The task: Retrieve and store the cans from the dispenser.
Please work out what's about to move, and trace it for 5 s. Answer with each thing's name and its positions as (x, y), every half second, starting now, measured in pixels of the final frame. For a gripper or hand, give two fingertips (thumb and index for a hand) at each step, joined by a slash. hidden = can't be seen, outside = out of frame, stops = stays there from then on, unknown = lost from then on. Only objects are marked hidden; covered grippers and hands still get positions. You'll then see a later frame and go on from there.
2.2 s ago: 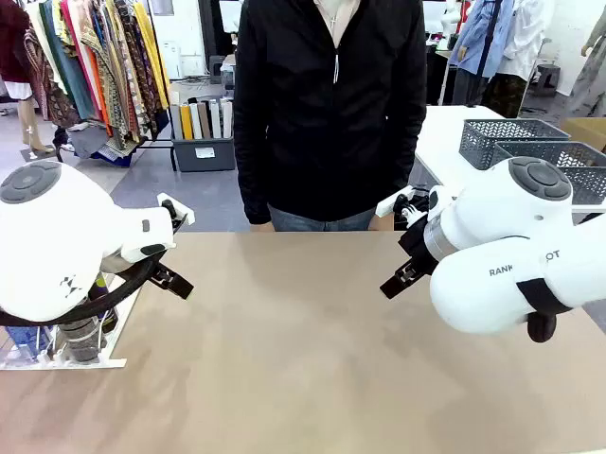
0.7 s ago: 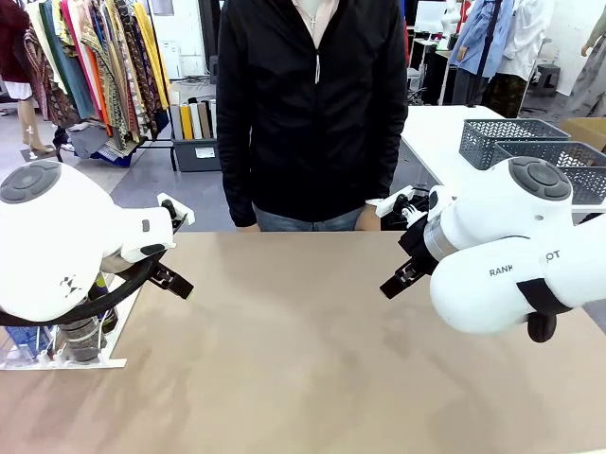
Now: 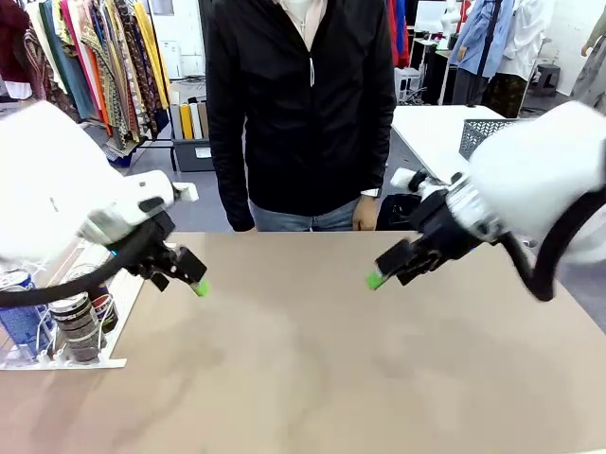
gray plastic basket: hidden hidden (553, 173) (556, 177) (560, 182) (518, 228) (464, 284) (473, 294) stops
hand on the left: (254, 247)/(246, 256) (332, 240)/(325, 250) (410, 233)/(404, 243) (458, 202)/(465, 215) (506, 171)/(527, 187) (463, 188)/(473, 209) (396, 217)/(390, 243) (401, 224)/(397, 253) (335, 226)/(334, 245) (272, 235)/(266, 245) (288, 239)/(281, 249)
hand on the right: (355, 228)/(363, 236) (401, 202)/(410, 210) (448, 177)/(456, 184) (472, 165)/(482, 168) (495, 154)/(507, 153) (487, 182)/(500, 182) (471, 220)/(485, 223) (476, 227)/(490, 229) (431, 218)/(444, 221) (393, 225)/(400, 233) (404, 225)/(410, 234)
robot's left gripper: (202, 290)/(167, 285) (24, 158)/(18, 196) outside outside outside (6, 233)/outside (13, 241)/outside (25, 270)/outside (33, 296)/outside (41, 309)/outside (38, 314)/outside
robot's right gripper: (397, 282)/(367, 281) (541, 212)/(550, 170) outside outside stops

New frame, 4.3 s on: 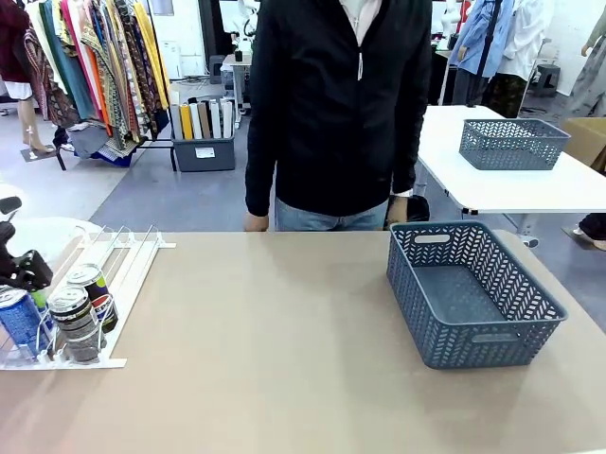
blue Pocari Sweat can: (23, 323) (23, 323) (23, 323) (22, 321) (8, 305) hidden hidden hidden (252, 297) (268, 313) (271, 311)
blue Pocari Sweat can: (27, 303) (27, 303) (27, 303) (27, 303) (19, 318) (16, 324) stops
hand on the left: (266, 234)/(259, 243) (282, 237)/(275, 247) (298, 241)/(290, 252) (287, 244)/(279, 253) (260, 246)/(253, 256) (252, 247)/(244, 256) (249, 246)/(241, 256) outside outside outside outside
hand on the right: (389, 224)/(396, 233) (400, 225)/(406, 234) (410, 226)/(416, 235) (396, 230)/(403, 239) (367, 233)/(374, 243) (357, 233)/(365, 243) (353, 233)/(361, 242) (361, 232)/(369, 242) (378, 232)/(386, 241) (383, 233)/(391, 242) (383, 234)/(390, 244)
robot's left gripper: (39, 305)/outside (40, 312)/outside (34, 315)/outside (34, 314)/outside (1, 273)/outside outside outside (40, 202)/(5, 206) (242, 266)/(218, 258) (276, 312)/(254, 301) (281, 310)/(259, 299)

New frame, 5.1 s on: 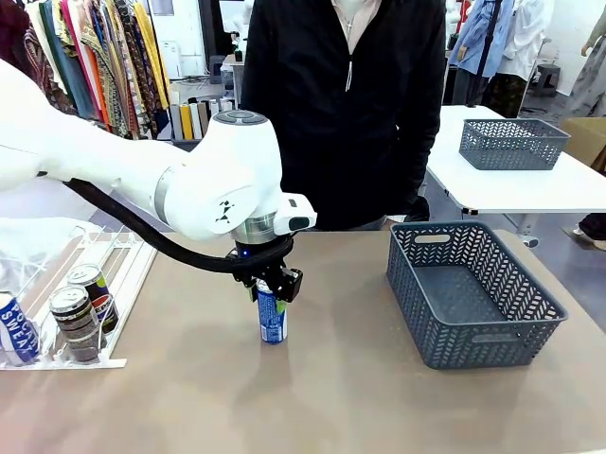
blue Pocari Sweat can: (272, 311) (273, 310) (275, 309) (275, 309) (299, 297) (422, 234) (458, 254) (460, 262) stops
hand on the left: outside outside (288, 232)/(274, 244) (295, 253)/(275, 269) (318, 289)/(300, 303) (438, 223)/(440, 241) (467, 241)/(478, 256) (418, 244)/(426, 256) (356, 238)/(356, 248) (294, 232)/(287, 239) (302, 236)/(294, 244)
hand on the right: (383, 235)/(390, 244) (383, 235)/(390, 244) (383, 234)/(390, 243) (382, 231)/(390, 240) (381, 229)/(387, 237) (381, 227)/(388, 235) outside outside outside (413, 232)/(419, 241) (413, 232)/(420, 242)
robot's left gripper: (281, 310)/(259, 299) (291, 292)/(254, 276) (236, 190)/(196, 193) outside outside outside outside outside outside outside (6, 250)/outside

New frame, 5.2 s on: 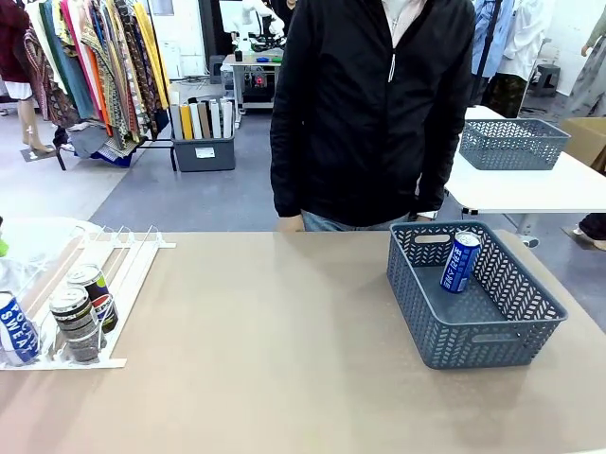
blue Pocari Sweat can: (14, 328) (14, 328) (14, 328) (14, 328) (14, 328) (12, 307) (7, 271) (3, 235) (25, 218) (133, 219) (237, 252)
hand on the left: (303, 236)/(295, 245) (286, 238)/(278, 248) (274, 242)/(266, 251) (268, 244)/(261, 254) (268, 245)/(260, 254) (268, 245)/(261, 254) (268, 245)/(261, 254) (269, 245)/(261, 254) (268, 245)/(261, 254) (267, 245)/(260, 254) outside
hand on the right: (414, 233)/(420, 242) (402, 236)/(409, 245) (387, 237)/(394, 246) (380, 235)/(388, 245) stops
robot's left gripper: (2, 254)/outside (16, 281)/outside (29, 313)/outside (30, 317)/outside (22, 322)/outside (17, 301)/outside outside outside outside (150, 207)/(123, 209) (248, 248)/(224, 242)

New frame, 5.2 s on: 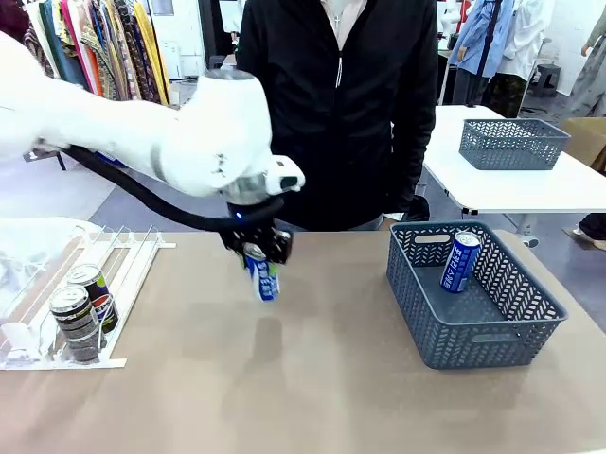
blue Pocari Sweat can: (262, 272) (274, 291) (275, 291) (276, 291) (276, 291) (276, 291) (288, 278) (359, 227) (422, 241) (427, 265) (427, 266)
hand on the left: outside outside outside outside (290, 227)/(275, 238) (295, 225)/(272, 237) (301, 251)/(288, 268) (370, 208)/(355, 226) (431, 215)/(433, 236) (415, 221)/(418, 236) (365, 204)/(360, 216)
hand on the right: (381, 236)/(388, 245) (381, 236)/(388, 245) (380, 236)/(388, 245) (380, 236)/(387, 245) (379, 235)/(387, 245) (378, 234)/(385, 243) (378, 231)/(386, 241) (381, 229)/(388, 238) (383, 228)/(390, 236) outside (414, 229)/(420, 238)
robot's left gripper: (270, 272)/(247, 264) (284, 294)/(261, 286) (286, 292)/(260, 283) (294, 266)/(255, 254) (237, 193)/(201, 198) (29, 136)/(22, 177) outside outside outside outside (45, 247)/(6, 258)

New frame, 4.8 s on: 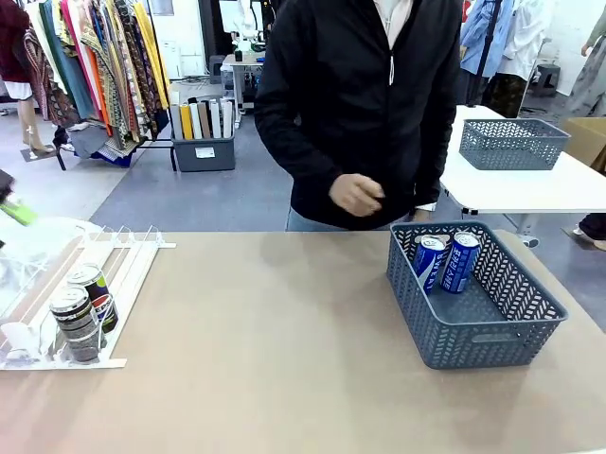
gray plastic basket: (473, 294) (473, 294) (473, 294) (473, 294) (473, 294) (477, 289) (517, 230) (548, 184) (551, 175) stops
blue Pocari Sweat can: (460, 262) (460, 262) (460, 262) (460, 262) (460, 262) (460, 256) (492, 214) (521, 180) (533, 172) stops
blue Pocari Sweat can: (427, 266) (427, 266) (427, 266) (427, 266) (427, 266) (429, 260) (474, 211) (512, 172) (520, 166) stops
black and gray soda can: (77, 325) (77, 325) (77, 325) (77, 325) (77, 325) (77, 325) (76, 325) (73, 322) (69, 315) (48, 275) (28, 237)
black Pepsi can: (94, 299) (94, 299) (94, 299) (94, 299) (94, 299) (94, 299) (94, 299) (94, 299) (94, 300) (86, 312) (79, 324)
hand on the left: (383, 194)/(379, 207) (339, 219)/(333, 230) (304, 240)/(296, 250) (309, 235)/(301, 244) (379, 220)/(370, 242) (401, 225)/(402, 253) (465, 195)/(477, 215) (517, 168)/(535, 182) (530, 162)/(548, 176) outside outside
hand on the right: (412, 228)/(419, 237) (417, 230)/(423, 239) (420, 232)/(427, 241) (418, 227)/(425, 236) (467, 213)/(482, 226) (474, 221)/(495, 227) (476, 181)/(495, 182) (482, 148)/(498, 146) (490, 145)/(503, 143) (447, 187)/(457, 190) (403, 230)/(410, 237)
robot's left gripper: (26, 217)/outside (50, 272)/(1, 267) (55, 274)/(6, 270) (76, 287)/(24, 289) (95, 301)/(44, 304) (96, 306)/(44, 309) (96, 310)/(45, 312) (91, 314)/(56, 316) (88, 312)/(54, 313) (57, 257)/(16, 256) (31, 223)/outside

